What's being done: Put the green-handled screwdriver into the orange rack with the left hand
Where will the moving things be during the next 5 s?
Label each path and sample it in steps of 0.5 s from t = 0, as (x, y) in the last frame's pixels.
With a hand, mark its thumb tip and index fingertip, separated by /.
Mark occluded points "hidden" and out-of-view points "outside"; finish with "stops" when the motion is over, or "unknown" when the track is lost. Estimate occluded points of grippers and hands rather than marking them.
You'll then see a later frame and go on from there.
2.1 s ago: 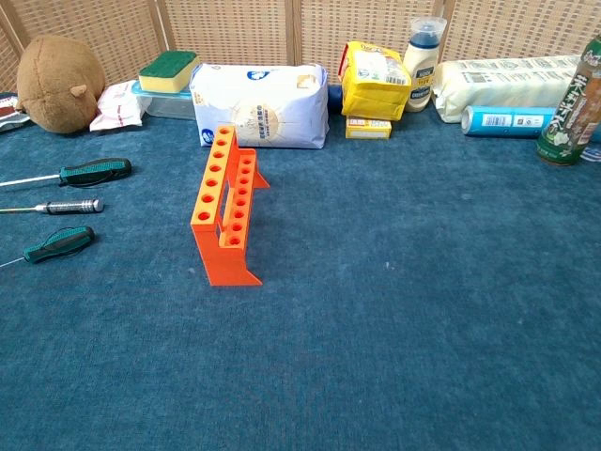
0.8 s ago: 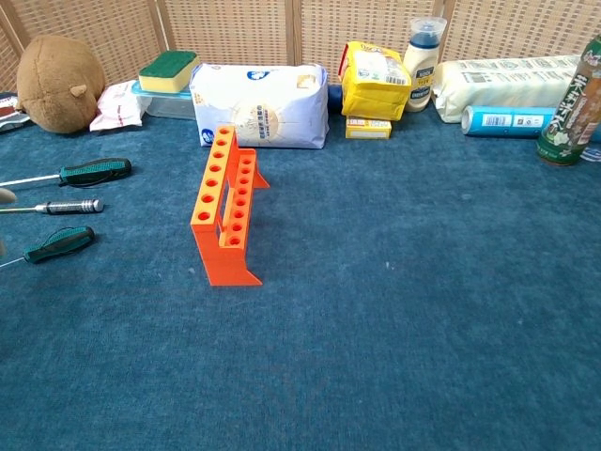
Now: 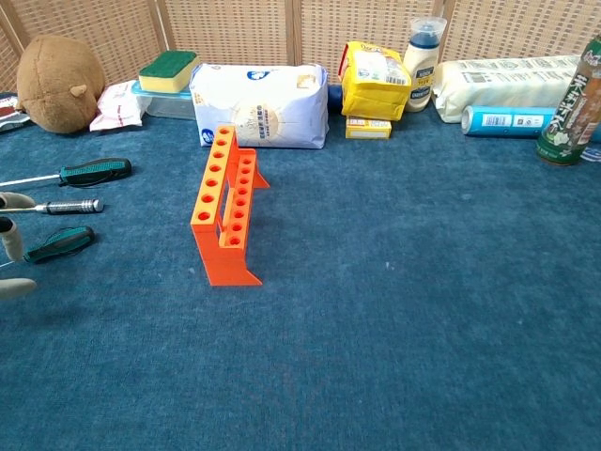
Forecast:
left robot hand: (36, 285)/(18, 259) (41, 294)/(17, 268) (35, 295)/(8, 269) (20, 266)/(0, 225) (17, 251)/(12, 203) (22, 259)/(40, 209) (31, 262)/(59, 216) (42, 263)/(69, 222) (52, 263)/(78, 225) (53, 258)/(78, 228) (58, 254)/(80, 230)

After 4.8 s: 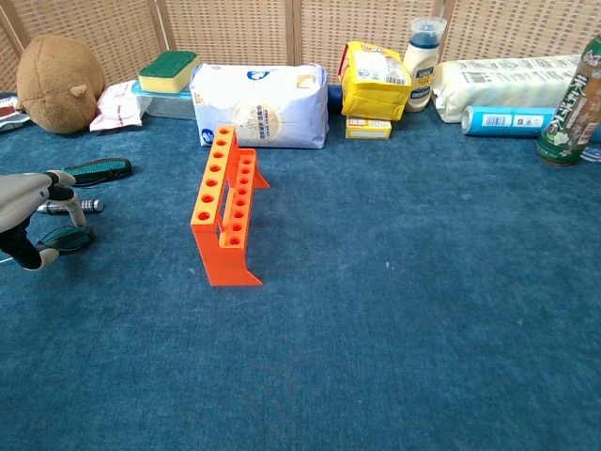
small green-handled screwdriver: (53, 245) (52, 246) (55, 250) (47, 231) (28, 206) (6, 177) (4, 120) (33, 71) (39, 84) (64, 61) (112, 69)
left robot hand: (57, 252)/(81, 228) (58, 258)/(80, 233) (60, 260)/(81, 238) (48, 239)/(67, 215) (26, 209)/(45, 180) (4, 177)/(24, 150) (0, 117)/(16, 88) (14, 71)/(34, 34) (0, 68)/(15, 23) (31, 57)/(56, 28) (94, 71)/(118, 29)

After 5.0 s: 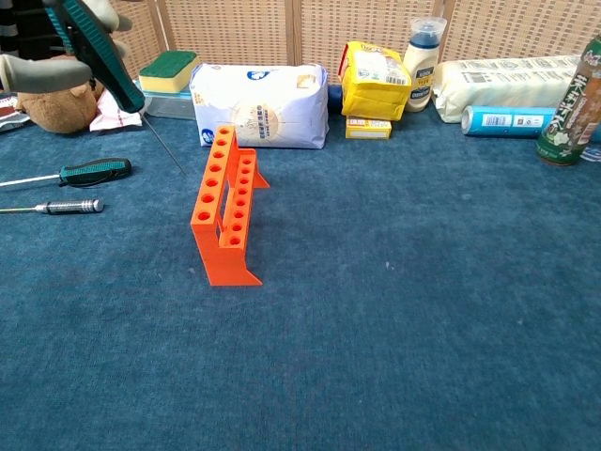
small green-handled screwdriver: (111, 68) (135, 82) (149, 97) (152, 113) (158, 119) (166, 132) (174, 147) (178, 162) (184, 178) (185, 187) (193, 184)
left robot hand: (92, 70)/(116, 28) (119, 85)/(146, 44) (136, 100)/(161, 63) (140, 116)/(165, 81) (147, 122)/(171, 88) (154, 134)/(179, 101) (164, 150)/(188, 119) (167, 164)/(191, 134) (174, 180)/(198, 153) (174, 189)/(197, 163) (169, 187)/(202, 155)

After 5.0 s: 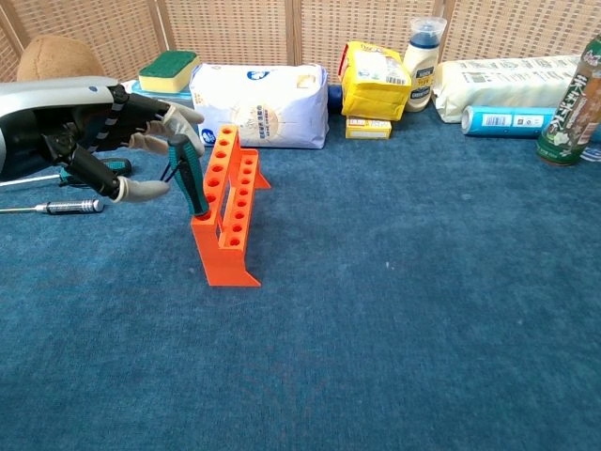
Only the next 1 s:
small green-handled screwdriver: (193, 184) (198, 194) (200, 197)
left robot hand: (169, 187)/(202, 154) (155, 181)/(197, 105) (88, 149)/(136, 42)

